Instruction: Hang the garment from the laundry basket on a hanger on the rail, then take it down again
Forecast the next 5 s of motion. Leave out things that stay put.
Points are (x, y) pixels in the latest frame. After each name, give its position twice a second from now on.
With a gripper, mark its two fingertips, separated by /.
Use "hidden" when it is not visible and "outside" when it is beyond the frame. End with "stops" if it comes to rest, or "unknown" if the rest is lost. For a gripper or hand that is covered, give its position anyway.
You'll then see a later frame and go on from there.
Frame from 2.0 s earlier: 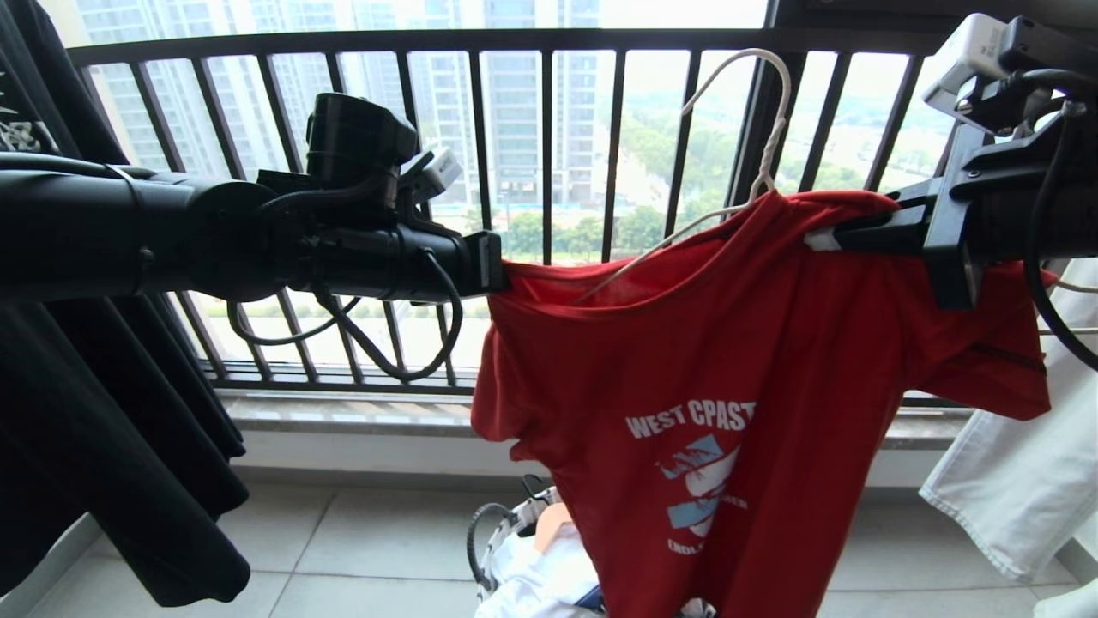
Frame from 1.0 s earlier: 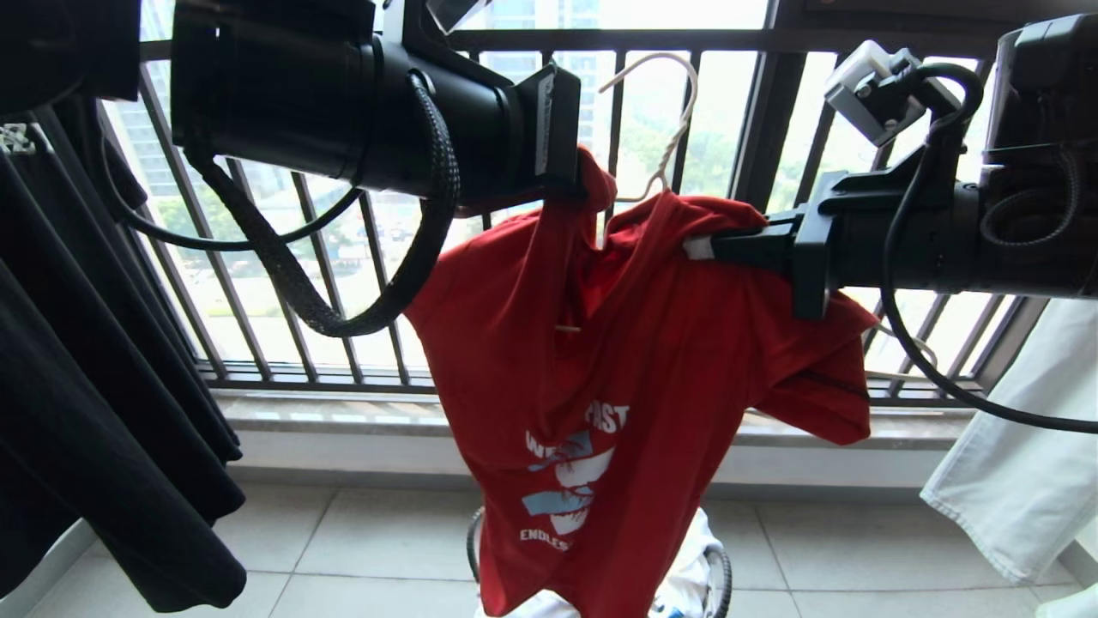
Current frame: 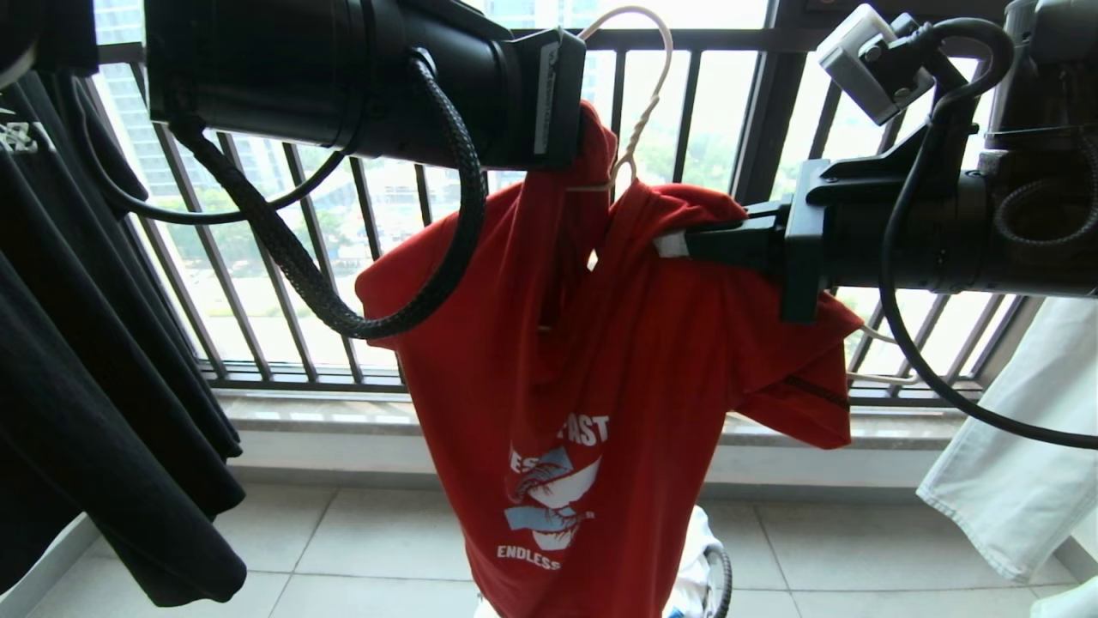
red T-shirt: (587, 374) (581, 358) (604, 369) (605, 372) (608, 379) (610, 389) (622, 404) (632, 408) (647, 395) (662, 368) (679, 352)
white wire hanger: (628, 223) (625, 215) (638, 220) (648, 221) (662, 223) (668, 243) (677, 261) (694, 249) (710, 227) (729, 188) (755, 175)
robot's left gripper: (599, 141)/(621, 139) (583, 133)/(676, 128) (486, 173)/(591, 214) (433, 154)/(550, 216) (451, 103)/(609, 151) (416, 40)/(580, 92) (396, 93)/(539, 154) (390, 138)/(527, 201) (470, 150)/(621, 205) (463, 193)/(578, 225) (397, 285)/(401, 285)
robot's right gripper: (663, 235)/(666, 229) (666, 228)/(669, 222) (672, 226)/(676, 221) (684, 222)/(688, 217) (704, 213)/(708, 207) (701, 242)/(704, 237) (701, 262)/(705, 256) (720, 244)/(724, 238) (731, 222)/(735, 216) (747, 185)/(751, 180) (776, 170)/(781, 167)

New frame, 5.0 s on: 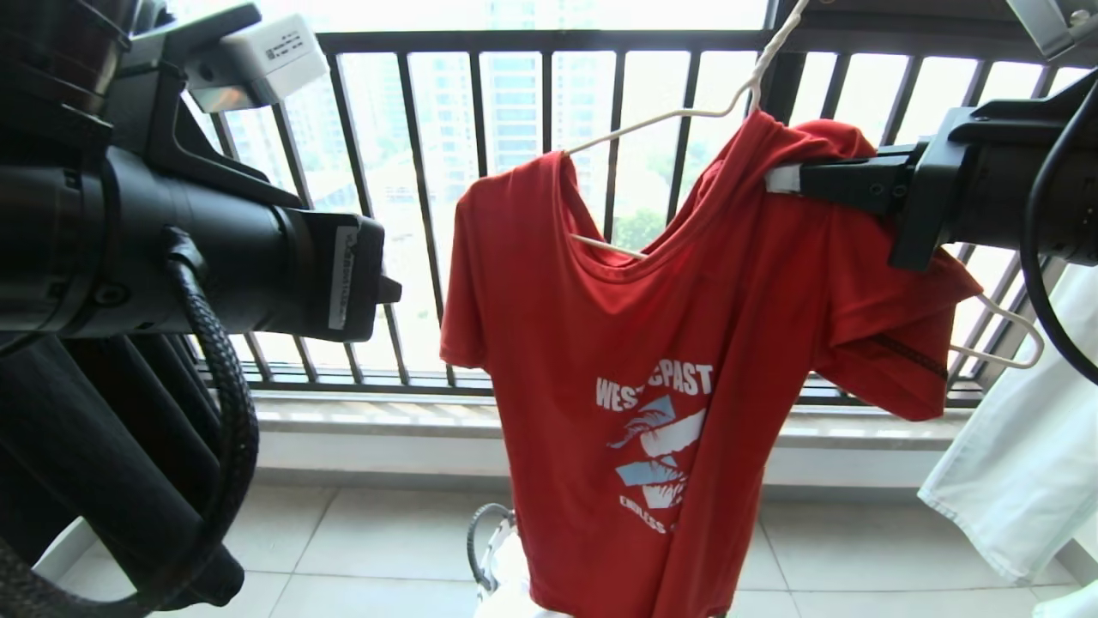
red T-shirt: (679, 352) (722, 347) (778, 373) (833, 405) (856, 419) (869, 444) (871, 454) (871, 457) (875, 457) stops
white wire hanger: (755, 175) (801, 172) (862, 188) (923, 209) (979, 216) (1013, 244) (1021, 255) (1026, 254) (1032, 251) (1037, 249) (1042, 247)
robot's left gripper: (397, 285)/(401, 285) (377, 281)/(381, 280) (370, 270)/(374, 270) (366, 267)/(369, 266) (364, 258)/(368, 258) (357, 253)/(361, 252) (357, 240)/(361, 239) (346, 235)/(350, 234) (335, 225)/(339, 224) stops
robot's right gripper: (776, 170)/(781, 167) (821, 167)/(826, 163) (893, 176)/(899, 173) (959, 224)/(965, 220) (1031, 227)/(1037, 223) (1069, 276)/(1076, 271) (1072, 293)/(1078, 288) (1075, 290)/(1082, 285) (1086, 289)/(1092, 283) (1095, 289)/outside (1096, 289)/outside

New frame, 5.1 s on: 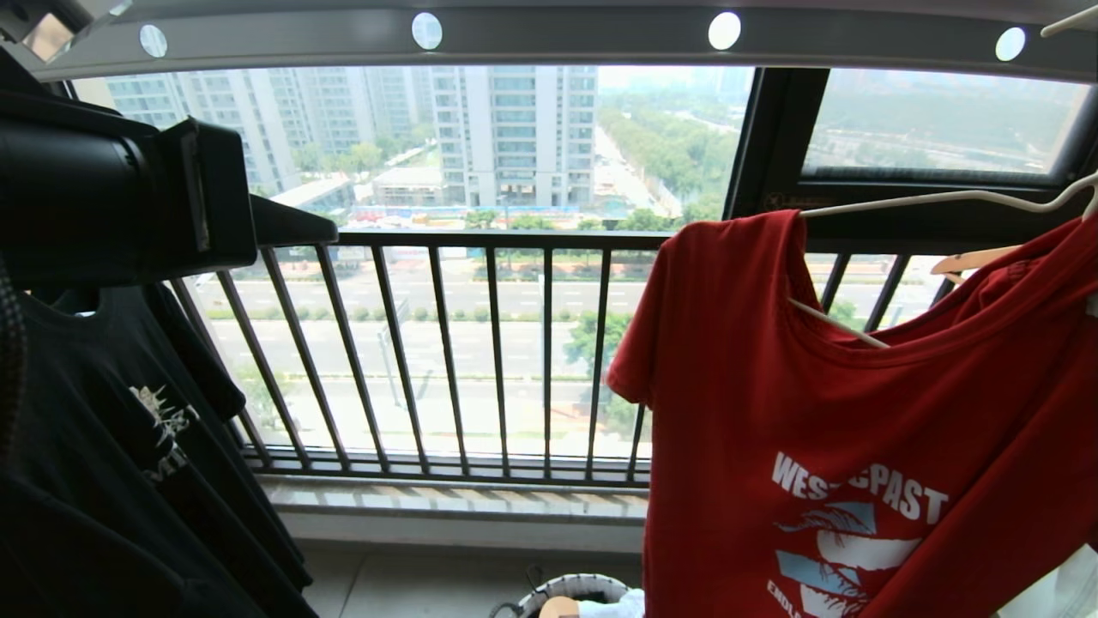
red T-shirt: (882, 453) (889, 449) (871, 446) (850, 442) (863, 424) (890, 393) (890, 383) (880, 388) (871, 391) (877, 397) (883, 398)
white wire hanger: (1043, 247) (1041, 246) (995, 258) (976, 253) (989, 238) (1004, 213) (992, 209) (968, 223) (949, 233) stops
robot's left gripper: (333, 227)/(337, 226) (327, 222)/(331, 221) (318, 216)/(322, 215) (317, 214)/(321, 213) (316, 214)/(321, 213) (312, 215)/(316, 214) (304, 209)/(308, 208) (298, 205)/(301, 204) stops
robot's right gripper: (1096, 288)/outside (1093, 287)/outside (1028, 295)/(1035, 290) (988, 293)/(995, 288) (1028, 279)/(1036, 277) (1034, 249)/(1044, 247) (1018, 228)/(1028, 228) (989, 246)/(999, 245) (966, 249)/(975, 247) (937, 261)/(1000, 251) (965, 258)/(1066, 243)

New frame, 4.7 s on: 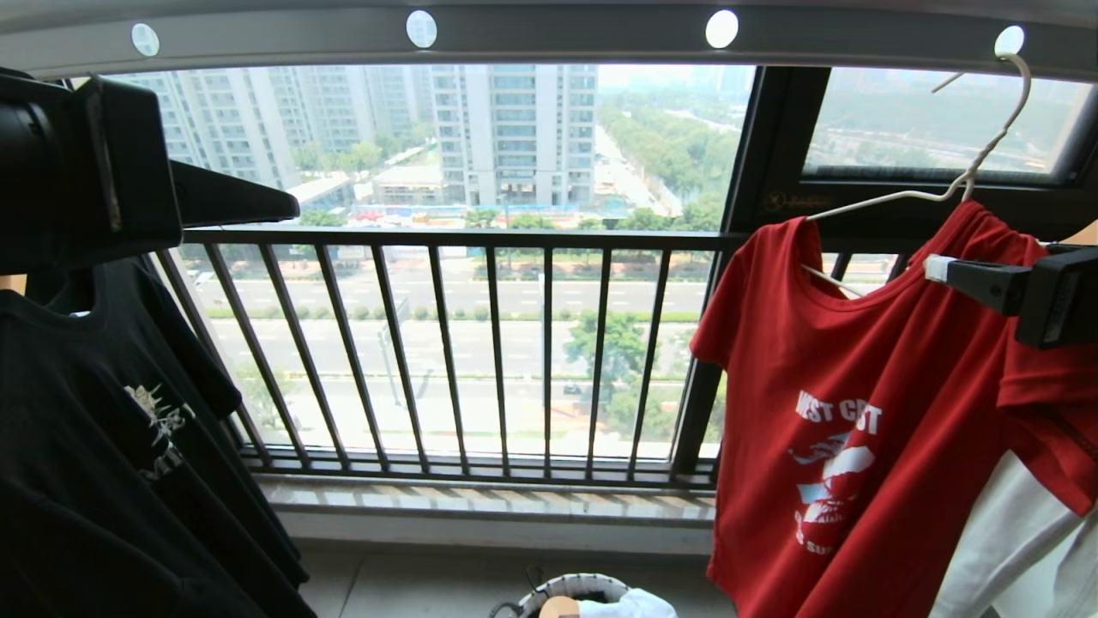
robot's right gripper: (932, 265)/(1014, 252) (1032, 257)/outside outside outside outside outside (1075, 391)/outside (1062, 346)/outside (1041, 310)/outside (1044, 314)/(1063, 325) (1054, 317)/(1056, 318)

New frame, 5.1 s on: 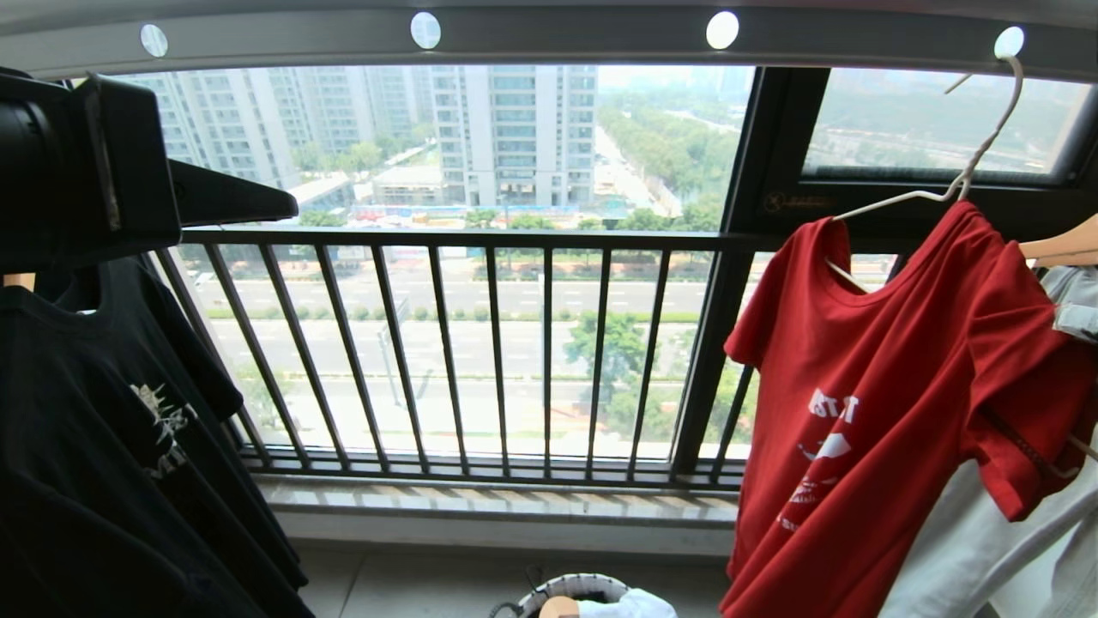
red T-shirt: (896, 391) (900, 396) (909, 419) (901, 419) (882, 415) (877, 417) (871, 419) (878, 427) (884, 435) (867, 431) (845, 425)
white wire hanger: (956, 240) (962, 244) (974, 252) (966, 245) (944, 240) (938, 240) (932, 240) (944, 244) (956, 248) (946, 246) (933, 242)
robot's left gripper: (293, 200)/(297, 199) (299, 204)/(303, 203) (317, 215)/(321, 214) (325, 221)/(329, 220) (324, 220)/(328, 219) (322, 219)/(326, 218) (324, 220)/(328, 219) (331, 226)/(335, 226) (507, 327)/(511, 328) (696, 370)/(701, 371) (823, 381)/(829, 383)
robot's right gripper: (1060, 316)/(1061, 317) outside outside outside outside outside (1093, 611)/outside (1024, 573)/(1088, 471) (1021, 561)/(1084, 450) (1047, 563)/outside (1054, 544)/outside

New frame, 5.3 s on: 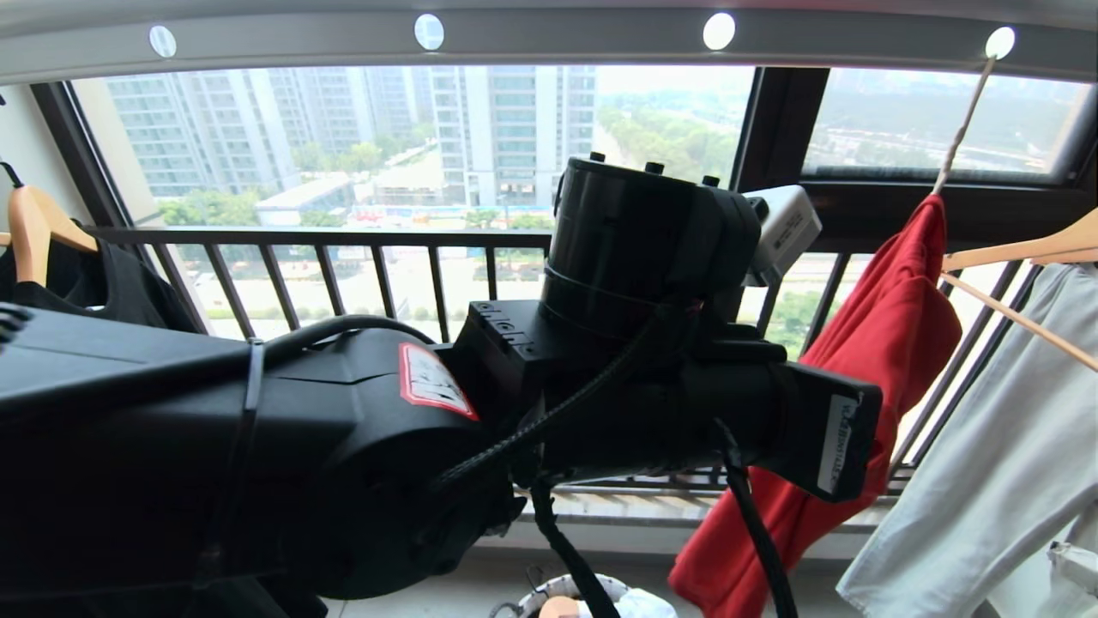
red T-shirt: (834, 422) (847, 422) (866, 423) (893, 426) (898, 424) (896, 419) (899, 421) (902, 422) (909, 426) (905, 430) (902, 433)
white wire hanger: (926, 240) (933, 241) (944, 243) (961, 245) (961, 244) (947, 242) (951, 242) (955, 242) (967, 245) (977, 246) (985, 247)
robot's left gripper: (860, 395)/(866, 397) (887, 416)/(894, 419) (918, 429)/(925, 431) (911, 423)/(918, 425) (893, 385)/(901, 388) (847, 364)/(854, 366) (715, 298)/(721, 298) (603, 260)/(608, 259) (551, 254)/(555, 253) (539, 234)/(543, 233) (529, 206)/(533, 205)
robot's right gripper: (1056, 542)/outside (1051, 540)/outside (1036, 532)/outside (988, 525)/(1061, 425) (986, 509)/(1051, 442) (1030, 486)/(1032, 484) (1032, 509)/(1035, 507) (1048, 534)/(1051, 532) (1060, 575)/(1063, 573) outside outside

